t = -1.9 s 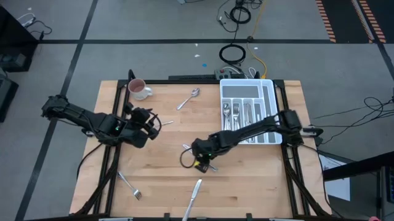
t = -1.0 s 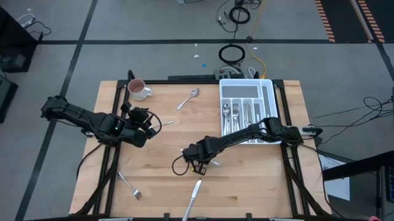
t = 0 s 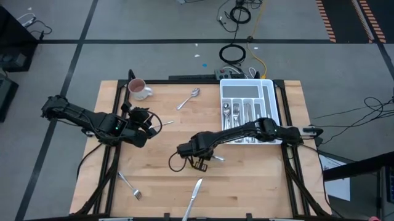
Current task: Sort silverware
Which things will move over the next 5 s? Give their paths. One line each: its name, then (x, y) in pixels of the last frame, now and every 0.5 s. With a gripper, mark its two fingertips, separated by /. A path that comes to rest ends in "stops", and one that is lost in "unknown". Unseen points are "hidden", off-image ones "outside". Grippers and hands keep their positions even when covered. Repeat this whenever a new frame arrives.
silver table knife: (204, 153) (221, 125) (239, 114) (246, 118) (248, 121) stops
robot's left gripper: (149, 108)/(154, 114) (149, 108)/(154, 113) (149, 108)/(154, 113) (149, 105)/(155, 109) (149, 105)/(155, 109) (149, 105)/(155, 110) (151, 110)/(156, 116) (159, 131)/(160, 138) (153, 130)/(154, 137) stops
robot's right gripper: (206, 154)/(206, 154) (215, 128)/(215, 128) (242, 115)/(242, 115) (246, 120)/(246, 120) (248, 127)/(248, 127) (247, 127)/(251, 127) (233, 120)/(237, 117) (222, 151)/(219, 144) (205, 170)/(200, 165) (193, 190)/(188, 187) (190, 208)/(184, 206)

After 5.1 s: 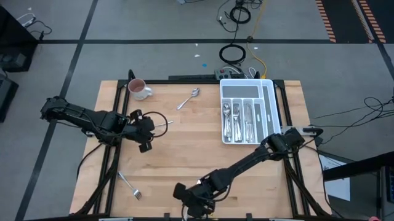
silver table knife: (192, 200) (192, 200) (192, 200) (193, 198) (193, 187) (191, 183) (190, 184) (191, 184) (195, 181) (199, 178) hidden
robot's right gripper: (188, 208)/(183, 206) (189, 211)/(183, 208) (193, 209)/(187, 206) (195, 200)/(195, 200) (188, 190)/(188, 190) (192, 178)/(192, 178) (193, 182)/(189, 175) (202, 181)/(198, 174) (202, 177)/(201, 176) (206, 173)/(206, 173) (217, 172)/(217, 172)

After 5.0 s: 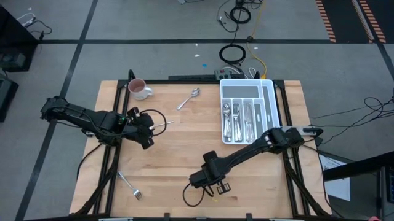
silver table knife: hidden hidden (208, 174) (207, 174) (206, 174) hidden (247, 152) (252, 138) (254, 127) (253, 125) (251, 124)
robot's left gripper: (151, 123)/(154, 129) (151, 122)/(154, 128) (151, 122)/(154, 128) (151, 122)/(154, 128) (151, 122)/(154, 128) (151, 122)/(154, 128) (150, 121)/(153, 127) (149, 118)/(153, 124) (149, 113)/(153, 119) (151, 109)/(155, 114) (149, 104)/(154, 109)
robot's right gripper: (217, 172)/(217, 172) (199, 181)/(197, 175) (199, 180)/(196, 172) (204, 175)/(203, 175) (199, 177)/(199, 177) (207, 170)/(207, 170) (220, 156)/(220, 156) (258, 138)/(258, 138) (259, 129)/(259, 129) (250, 123)/(250, 123) (251, 128)/(251, 128)

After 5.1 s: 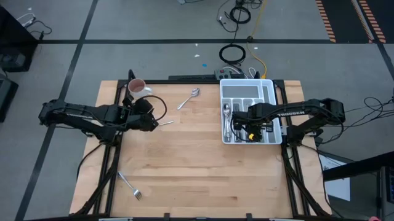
silver spoon: (189, 99) (189, 99) (189, 99) (189, 99) (189, 99) (189, 99) (189, 99) (189, 99) (189, 98) (190, 98) (193, 112)
robot's left gripper: (149, 104)/(154, 109) (149, 103)/(153, 108) (149, 103)/(154, 108) (158, 98)/(164, 103) (159, 98)/(164, 102) (185, 94)/(189, 96) (192, 91)/(196, 91) (185, 96)/(190, 99) (187, 102)/(188, 103) (188, 101)/(188, 101) (192, 99)/(192, 99)
robot's right gripper: (251, 129)/(251, 129) (250, 130)/(250, 130) (252, 131)/(249, 130) (252, 130)/(248, 127) (248, 132)/(245, 128) (246, 123)/(245, 116) (266, 111)/(268, 104) (271, 107)/(274, 101) stops

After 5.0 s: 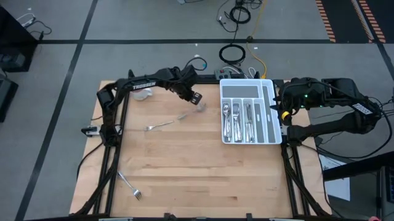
silver spoon: (193, 112) (193, 113) (194, 115) (193, 112) (194, 110) (212, 111) (223, 113) (226, 117) (227, 119) stops
robot's left gripper: (192, 99)/(192, 99) (193, 104)/(197, 109) (191, 111)/(194, 117) (192, 115)/(192, 115) (194, 111)/(194, 111) (215, 107)/(215, 107) (228, 107)/(228, 107) (228, 114)/(229, 114) (226, 117)/(227, 117) (228, 120)/(229, 120) (228, 123)/(232, 123)
robot's right gripper: (270, 107)/(273, 100) (268, 109)/(270, 103) (259, 123)/(261, 117) (257, 123)/(259, 117) (258, 121)/(260, 115) (258, 113)/(262, 108) stops

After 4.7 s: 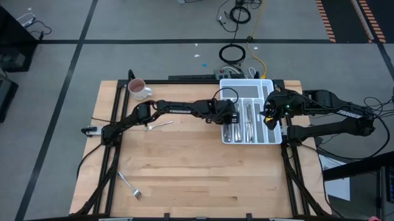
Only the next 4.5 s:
silver fork: (130, 186) (130, 186) (130, 186) hidden hidden hidden (130, 186) (130, 186) (131, 185) (140, 174)
robot's left gripper: (227, 122)/(231, 122) (227, 121)/(232, 122) (225, 118)/(229, 121) (178, 136)/(177, 142) (151, 152)/(156, 156) (133, 167)/(133, 174) (130, 183)/(128, 189) (131, 181)/(128, 187) (133, 184)/(133, 184) (141, 181)/(141, 181)
robot's right gripper: (260, 113)/(263, 108) (260, 113)/(263, 108) (260, 113)/(263, 107) (258, 112)/(262, 107) (258, 112)/(261, 106) (253, 108)/(256, 103) (249, 106)/(252, 101) (245, 107)/(248, 103) (241, 109)/(244, 104) (240, 110)/(243, 105)

